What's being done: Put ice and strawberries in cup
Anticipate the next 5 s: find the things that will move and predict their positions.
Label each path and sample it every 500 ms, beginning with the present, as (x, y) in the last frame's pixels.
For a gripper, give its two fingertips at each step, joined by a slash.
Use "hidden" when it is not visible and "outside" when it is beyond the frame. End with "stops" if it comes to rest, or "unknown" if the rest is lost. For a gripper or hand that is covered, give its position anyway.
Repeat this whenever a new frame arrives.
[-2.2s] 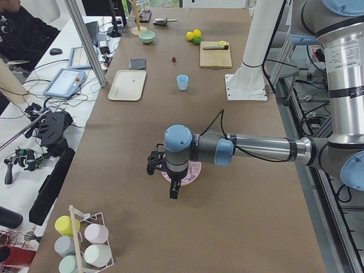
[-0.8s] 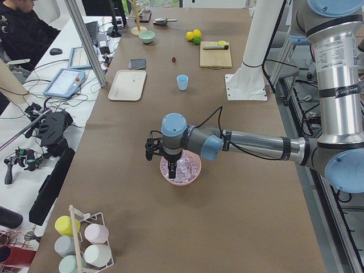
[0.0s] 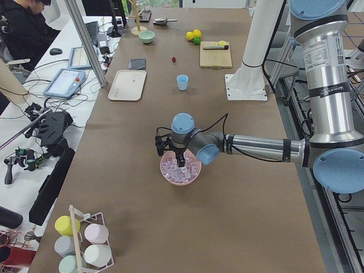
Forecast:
clear ice cube: (189, 168) (189, 168) (189, 168) (189, 168) (189, 168) (189, 168) (189, 168) (190, 165) (188, 157) (183, 144) (180, 125)
robot's left gripper: (179, 165)/(175, 148) (180, 166)/(175, 150) (184, 166)/(178, 151) (186, 166)/(180, 151) (185, 166)/(180, 152) (184, 166)/(180, 154) (184, 166)/(180, 156) (183, 164)/(180, 158) (186, 156)/(184, 150) (182, 147)/(180, 142) (171, 121)/(170, 115)
robot's right gripper: (195, 4)/(192, 1) (195, 4)/(192, 1) (194, 4)/(192, 1) (192, 4)/outside (188, 5)/(185, 1) (188, 5)/(185, 1) (188, 5)/(186, 1) (189, 5)/(186, 1) (189, 5)/(186, 1) (187, 5)/(184, 1) (182, 8)/(179, 4)

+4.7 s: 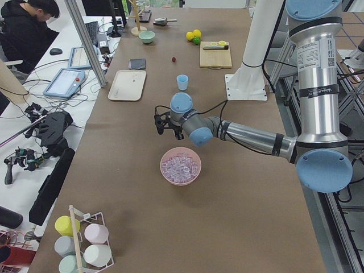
clear ice cube: (181, 139) (178, 114) (176, 89) (179, 82) (182, 79) hidden hidden hidden hidden hidden hidden
robot's left gripper: (177, 137)/(175, 131) (169, 108)/(168, 103) (173, 89)/(173, 85) (179, 79)/(178, 76) (182, 78)/(182, 75) (183, 80)/(182, 72) (176, 90)/(177, 81) (165, 114)/(172, 105) (164, 144)/(175, 134) (167, 163)/(179, 151) (172, 169)/(181, 156)
robot's right gripper: (184, 6)/(182, 2) (181, 9)/(177, 6) (178, 12)/(175, 9) (178, 14)/(175, 10) stops

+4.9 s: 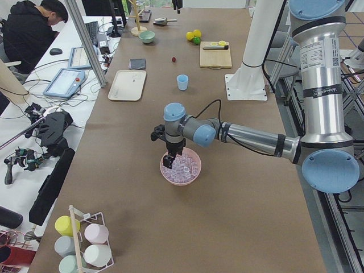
clear ice cube: (185, 171) (185, 171) (185, 171) (185, 171) (185, 171) (185, 171) (185, 171) (186, 171) (186, 170) (184, 164) (182, 158)
robot's left gripper: (170, 168)/(180, 156) (176, 169)/(183, 157) (178, 172)/(184, 161) (181, 171)/(186, 161) (182, 171)/(186, 163) (182, 172)/(186, 164) (182, 172)/(186, 165) (184, 171)/(187, 165) (185, 172)/(187, 168) (184, 166)/(186, 162) (181, 161)/(183, 157)

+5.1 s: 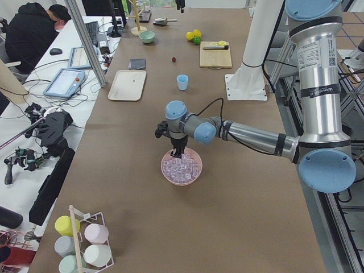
clear ice cube: (182, 156) (176, 129) (174, 107) (180, 92) (185, 77) hidden hidden hidden hidden hidden hidden
robot's left gripper: (180, 158)/(182, 154) (168, 133)/(170, 130) (173, 105)/(174, 102) (181, 88)/(182, 85) (184, 78)/(184, 76) (185, 77)/(185, 74) (185, 77)/(185, 75) (184, 77)/(184, 75) (179, 82)/(180, 73) (170, 104)/(175, 94) (163, 134)/(172, 125)

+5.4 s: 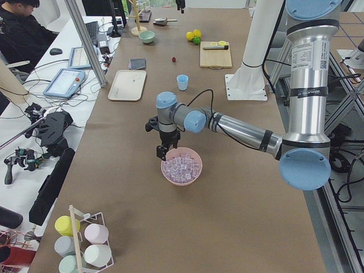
robot's left gripper: (164, 160)/(175, 149) (174, 172)/(180, 158) (181, 179)/(183, 163) (181, 177)/(181, 162) (183, 178)/(182, 165) (184, 177)/(183, 168) (187, 179)/(186, 169) (189, 179)/(188, 170) (190, 179)/(189, 171) stops

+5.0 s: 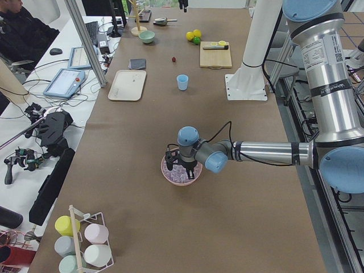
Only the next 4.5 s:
clear ice cube: (188, 178) (186, 172) (183, 164) (181, 136) (178, 107) (176, 82) hidden hidden hidden hidden
robot's left gripper: (190, 177)/(189, 173) (190, 173)/(190, 168) (182, 163)/(182, 158) (168, 132)/(169, 128) (171, 98)/(171, 95) (179, 82)/(179, 79) (182, 77)/(182, 74) (185, 78)/(184, 71) (181, 79)/(181, 70) (172, 96)/(174, 86)
robot's right gripper: (186, 14)/(182, 11) (186, 14)/(183, 11) (186, 14)/(183, 11) (186, 14)/(183, 11) (186, 14)/(182, 11) (186, 14)/(182, 11) (186, 14)/(182, 11) (186, 14)/(182, 12) (185, 16)/(181, 13) (180, 30)/(177, 26)

